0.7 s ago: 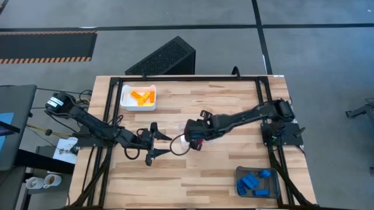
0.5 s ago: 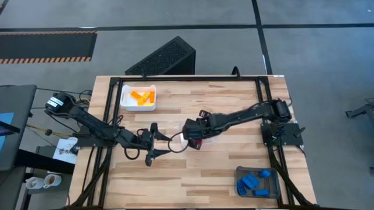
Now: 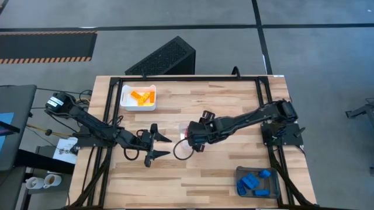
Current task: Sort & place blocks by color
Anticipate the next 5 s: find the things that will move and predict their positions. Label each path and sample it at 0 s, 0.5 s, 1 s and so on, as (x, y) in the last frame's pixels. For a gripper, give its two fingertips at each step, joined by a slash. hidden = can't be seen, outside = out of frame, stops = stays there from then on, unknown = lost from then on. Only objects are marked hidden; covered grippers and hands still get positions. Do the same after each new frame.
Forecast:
robot's left gripper: (172, 142)/(171, 152) (165, 139)/(163, 150) (152, 112)/(152, 122) (151, 108)/(152, 112) (151, 106)/(151, 106) (150, 108)/(150, 108) (144, 109)/(144, 109) stops
robot's right gripper: (196, 133)/(199, 124) (222, 121)/(226, 114) (232, 113)/(233, 111) (239, 113)/(239, 113) (238, 114)/(238, 114) (238, 112)/(238, 111) (238, 111)/(238, 111) (237, 114)/(237, 113) stops

